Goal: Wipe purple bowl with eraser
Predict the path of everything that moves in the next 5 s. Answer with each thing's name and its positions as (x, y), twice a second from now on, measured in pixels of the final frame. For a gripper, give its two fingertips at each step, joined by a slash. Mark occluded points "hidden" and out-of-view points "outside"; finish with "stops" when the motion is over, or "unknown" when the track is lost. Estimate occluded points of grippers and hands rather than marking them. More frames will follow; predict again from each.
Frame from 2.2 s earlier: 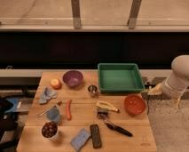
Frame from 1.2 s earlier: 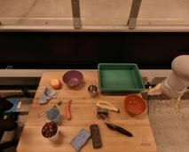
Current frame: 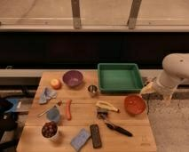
robot's right gripper: (145, 93)/(169, 103) (131, 97)/(154, 104) (114, 102)/(137, 106) (103, 110)/(125, 110) (102, 111)/(124, 111) (93, 121)/(115, 118) (89, 128)/(110, 124) (85, 130)/(106, 126) (84, 130)/(104, 127) (89, 132)/(110, 130) (90, 136)/(112, 133)

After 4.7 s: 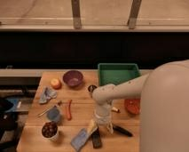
dark rectangular eraser: (96, 136) (96, 136) (96, 136) (96, 136) (97, 135) (98, 129) (99, 122) (95, 107) (89, 95) (84, 86) (81, 82)
robot's right gripper: (90, 134)/(111, 131) (91, 137)/(112, 134) (90, 140)/(111, 136) (91, 142)/(111, 137) (95, 141)/(104, 138) (99, 137)/(100, 136) (101, 127)/(103, 127) (99, 110)/(100, 110) (92, 97)/(93, 97) (85, 86)/(86, 86) (84, 86)/(86, 86)

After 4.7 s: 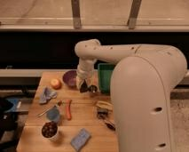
dark rectangular eraser: (82, 83) (81, 81) (78, 80) (75, 77) (74, 76) (74, 75) (75, 75) (76, 75) (76, 74) (75, 74) (73, 74)
robot's right gripper: (85, 86)/(86, 86) (85, 86)/(86, 86) (81, 83)/(82, 83) (77, 81)/(78, 80) (76, 78)/(77, 77) (76, 77)/(77, 77) (77, 77)/(78, 77) (78, 78)/(79, 78) (78, 77)/(79, 77) (76, 75)/(77, 75) (72, 75)/(73, 75)

